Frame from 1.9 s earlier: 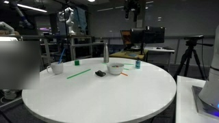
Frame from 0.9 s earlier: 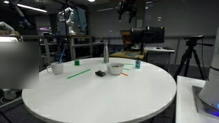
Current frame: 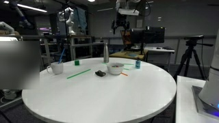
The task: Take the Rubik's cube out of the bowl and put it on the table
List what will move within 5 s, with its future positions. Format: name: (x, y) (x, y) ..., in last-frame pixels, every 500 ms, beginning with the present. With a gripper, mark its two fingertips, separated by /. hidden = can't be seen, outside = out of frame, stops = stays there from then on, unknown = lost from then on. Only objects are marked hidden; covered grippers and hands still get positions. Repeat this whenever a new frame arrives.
gripper: (124, 35)/(115, 35) (121, 39)/(112, 40) (118, 44)/(109, 45) (119, 49)/(109, 50) (123, 52)/(113, 54) (123, 55)/(113, 57) (122, 58)/(112, 59) (123, 61)/(114, 63) (122, 63)/(114, 65) (119, 63)/(111, 65) (118, 63)/(109, 65)

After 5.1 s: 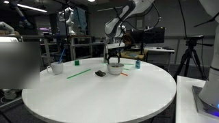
Rubik's cube: (115, 69) (115, 69) (115, 69) (115, 69) (115, 69) (115, 69) (115, 63) (116, 56) (117, 51) (124, 54) (132, 58)
gripper: (118, 63)/(109, 65) (119, 63)/(109, 64) (120, 64)/(111, 66) (121, 66)/(112, 68) (121, 68)/(112, 70) (120, 69)/(113, 71) (119, 68)/(113, 69) (117, 58)/(112, 60) (120, 50)/(114, 51) (130, 52)/(123, 54) (139, 57)/(131, 58)

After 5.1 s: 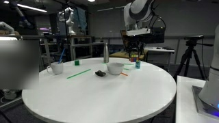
Rubik's cube: (134, 58) (134, 61) (139, 67) (141, 69) (140, 71) (139, 73) (138, 74) stops
gripper: (138, 58)/(131, 59) (138, 61)/(130, 61) (145, 67)/(137, 67) (146, 69)/(139, 70) (144, 71)/(137, 72) (144, 73)/(137, 74) (143, 74)/(136, 75) (144, 73)/(134, 75) (143, 70)/(132, 72) (142, 52)/(131, 53) (144, 35)/(132, 34)

